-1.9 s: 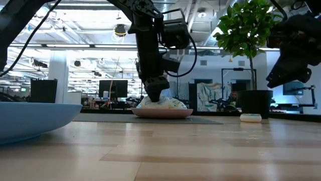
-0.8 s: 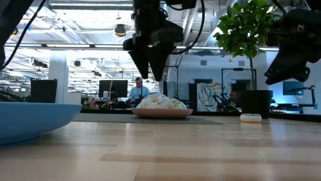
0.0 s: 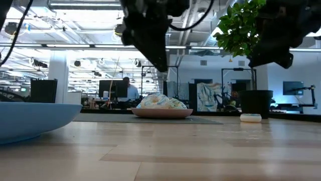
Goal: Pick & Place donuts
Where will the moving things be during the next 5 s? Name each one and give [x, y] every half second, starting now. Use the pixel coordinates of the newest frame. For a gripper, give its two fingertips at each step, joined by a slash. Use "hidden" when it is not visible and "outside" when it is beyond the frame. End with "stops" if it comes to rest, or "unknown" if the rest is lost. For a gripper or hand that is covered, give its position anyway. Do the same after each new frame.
white frosted donut: [251, 118] [251, 118] [251, 118] [251, 118] [222, 88] [185, 51] [149, 14] [26, 35] [2, 98] hidden hidden
robot's left gripper: [163, 70]/[163, 70] [117, 37]/[117, 37] [87, 24]/[87, 24] [83, 29]/[83, 29] [82, 30]/[82, 30] [82, 31]/[82, 31] [81, 32]/[81, 32] [76, 40]/[76, 40] [77, 39]/[77, 39] [77, 39]/[77, 39] [78, 37]/[78, 37]
robot's right gripper: [248, 61]/[249, 67] [254, 87]/[259, 88] [242, 110]/[260, 108] [242, 124]/[259, 120] [244, 123]/[257, 121] [229, 100]/[239, 102] [138, 6]/[147, 26] outside/[36, 44] outside outside outside/[85, 25]

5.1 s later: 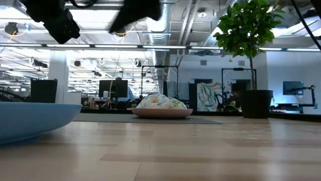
robot's left gripper: [80, 35]/[80, 35] [82, 27]/[82, 27] [98, 35]/[98, 35] [82, 44]/[82, 44] [83, 49]/[83, 49] stops
robot's right gripper: [88, 5]/[108, 30] [184, 50]/[188, 58] [223, 30]/[227, 38] [254, 36]/[257, 42] [308, 31]/[308, 37] outside outside outside outside outside outside

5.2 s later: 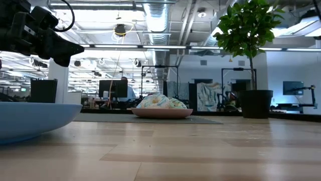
robot's right gripper: outside outside outside outside outside outside/[4, 93] outside/[12, 103] outside outside/[8, 80] outside outside

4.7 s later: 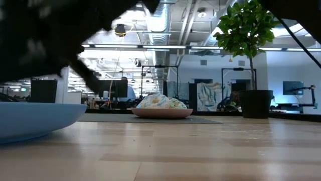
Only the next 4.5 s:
robot's right gripper: outside outside [22, 2]/[22, 2] [169, 31]/[169, 31] [243, 75]/[243, 75] [236, 76]/[236, 76] [247, 67]/[247, 67] [256, 59]/[256, 59] [266, 63]/[266, 63] [266, 63]/[266, 63]

